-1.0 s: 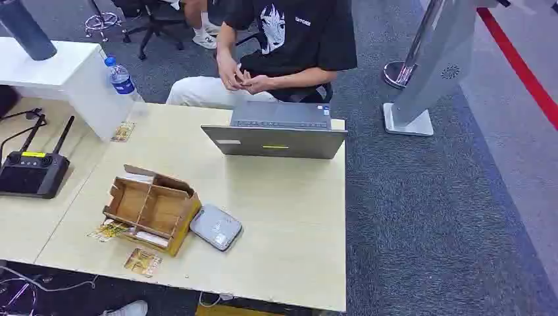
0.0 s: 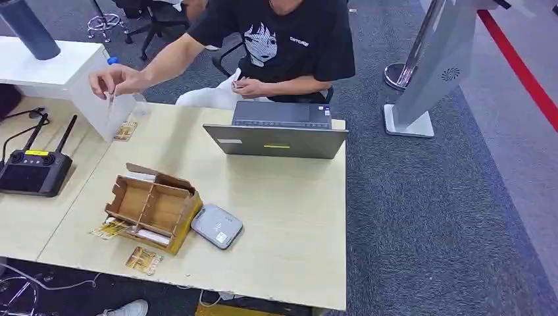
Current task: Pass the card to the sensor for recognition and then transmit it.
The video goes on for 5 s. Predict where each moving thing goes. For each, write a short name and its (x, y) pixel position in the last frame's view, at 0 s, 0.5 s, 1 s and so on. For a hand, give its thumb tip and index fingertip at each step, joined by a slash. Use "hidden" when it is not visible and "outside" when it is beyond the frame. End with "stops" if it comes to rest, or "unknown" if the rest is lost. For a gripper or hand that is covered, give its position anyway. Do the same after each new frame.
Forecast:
yellow printed card: (111, 106) (114, 143) (135, 176) (135, 175) (175, 196) (226, 223) (223, 226) (220, 229) (214, 218) (194, 192) (169, 172)
wooden organizer box: (153, 209) (152, 209) (152, 210) (152, 210) (152, 210) (152, 210) (151, 203) (150, 196) stops
yellow and white card: (109, 230) (108, 230) (108, 230) (108, 230) (108, 230) (108, 230) (109, 225) (110, 220) (111, 217) (111, 217) hidden
robot hand: outside (125, 173)/(113, 121) (125, 194)/(138, 130) (138, 181)/(143, 160) (179, 201)/(184, 188) (227, 230)/(234, 216) (225, 231)/(232, 218) (224, 233)/(229, 219) (216, 221)/(221, 207) (197, 196)/(200, 184) (172, 177)/(173, 159)
human hand on the left: (114, 93)/(107, 94) (116, 130)/(107, 128) (144, 162)/(136, 161) (154, 145)/(145, 148) (141, 157)/(136, 164) (123, 176)/(121, 187) (139, 167)/(133, 179) (154, 158)/(145, 171) (165, 137)/(153, 151) (170, 140)/(160, 151) (169, 164)/(156, 164)
human hand on the right: (235, 82)/(232, 88) (230, 89)/(230, 95) (229, 92)/(231, 98) (230, 94)/(232, 99) (232, 93)/(232, 98) (235, 93)/(232, 98) (235, 94)/(232, 99) (235, 95)/(232, 100) (234, 94)/(231, 100) stops

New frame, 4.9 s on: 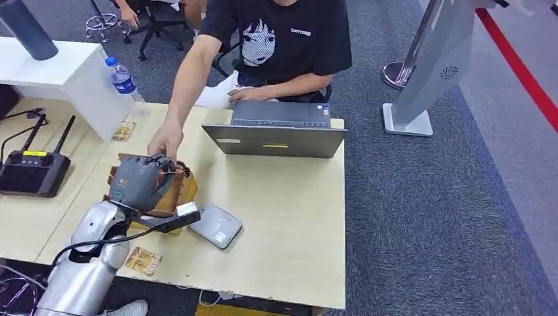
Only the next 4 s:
yellow printed card: (169, 172) hidden (164, 205) (164, 206) (164, 206) (165, 205) (168, 202) (165, 176) (158, 152)
wooden organizer box: (152, 194) (153, 192) (161, 184) (163, 182) (163, 182) (163, 182) (163, 182) (165, 179) (166, 177)
robot hand: (172, 175)/(173, 165) (175, 182)/(171, 137) (181, 204)/(183, 153) (172, 212)/(177, 161) (167, 218)/(175, 169) (167, 220)/(175, 177) (167, 209)/(172, 188) (161, 181)/(163, 170) (149, 159)/(150, 149)
human hand on the left: (172, 166)/(160, 166) (159, 154)/(143, 156) (169, 132)/(159, 138) (220, 87)/(214, 92) (238, 70)/(234, 74) (236, 69)/(231, 75) (208, 91)/(196, 99) (176, 133)/(165, 139) (157, 147)/(150, 152)
human hand on the right: (231, 92)/(229, 99) (230, 92)/(229, 99) (231, 92)/(229, 99) (236, 83)/(232, 87) (243, 71)/(239, 76) (246, 65)/(242, 70) (241, 77)/(237, 82) (237, 85)/(234, 90) (235, 88)/(232, 94)

